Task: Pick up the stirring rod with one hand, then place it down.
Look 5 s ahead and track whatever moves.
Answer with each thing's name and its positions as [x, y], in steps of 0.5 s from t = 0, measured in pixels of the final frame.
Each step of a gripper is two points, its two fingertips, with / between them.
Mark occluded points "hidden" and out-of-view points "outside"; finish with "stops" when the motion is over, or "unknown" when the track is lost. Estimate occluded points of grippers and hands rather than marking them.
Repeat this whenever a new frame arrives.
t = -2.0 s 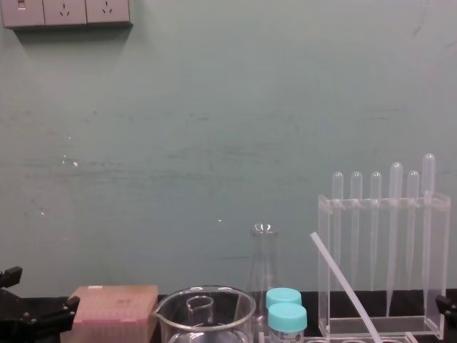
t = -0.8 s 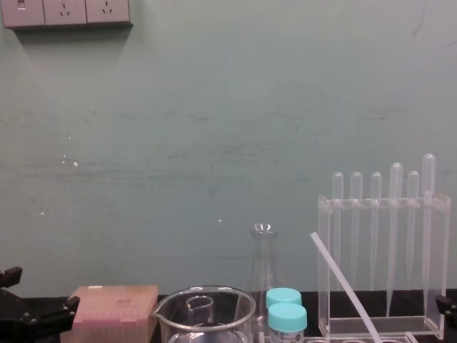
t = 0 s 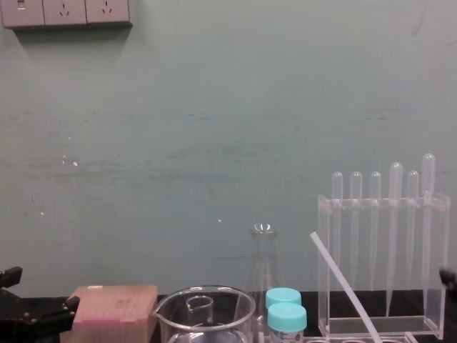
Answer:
white stirring rod: [362, 315] [362, 315] [362, 315] [362, 315] [362, 315] [364, 304] [367, 284] [372, 263] [381, 238] [389, 212] [394, 197]
right gripper: [443, 276]/[456, 244] [373, 204]/[426, 164] [332, 247]/[374, 216] [314, 271]/[351, 244] [316, 269]/[348, 246] [325, 251]/[345, 236] [335, 225]/[345, 218] [346, 200]/[351, 197] [359, 176]/[365, 173] [371, 152]/[379, 148] [379, 137]/[388, 133]

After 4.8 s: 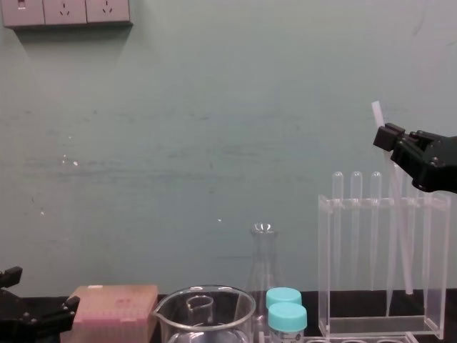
white stirring rod: [394, 197] [394, 196] [394, 196] [394, 196] [394, 196] [394, 196] [394, 196] [394, 196] [394, 196] [394, 201] [387, 220]
right gripper: [379, 137]/[388, 133] [379, 136]/[387, 132] [378, 136]/[387, 131] [378, 136]/[387, 131] [378, 136]/[387, 131] [378, 136]/[387, 131] [378, 136]/[387, 131] [378, 136]/[387, 131] [378, 136]/[387, 131] [378, 139]/[386, 135] [368, 156]/[376, 153]

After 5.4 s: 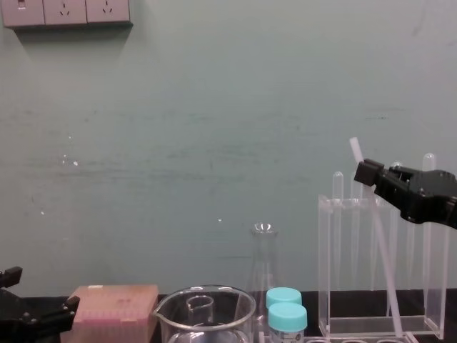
white stirring rod: [380, 237] [367, 260] [361, 282] [361, 294] [362, 304] [363, 312] stops
right gripper: [359, 172]/[366, 169] [344, 195]/[351, 192] [334, 220]/[341, 217] [329, 232]/[337, 226] [323, 241]/[334, 232] [319, 242]/[333, 229] [316, 208]/[343, 190] [354, 194]/[395, 174] [389, 224]/[435, 202] [397, 254]/[442, 229] [397, 253]/[442, 229]

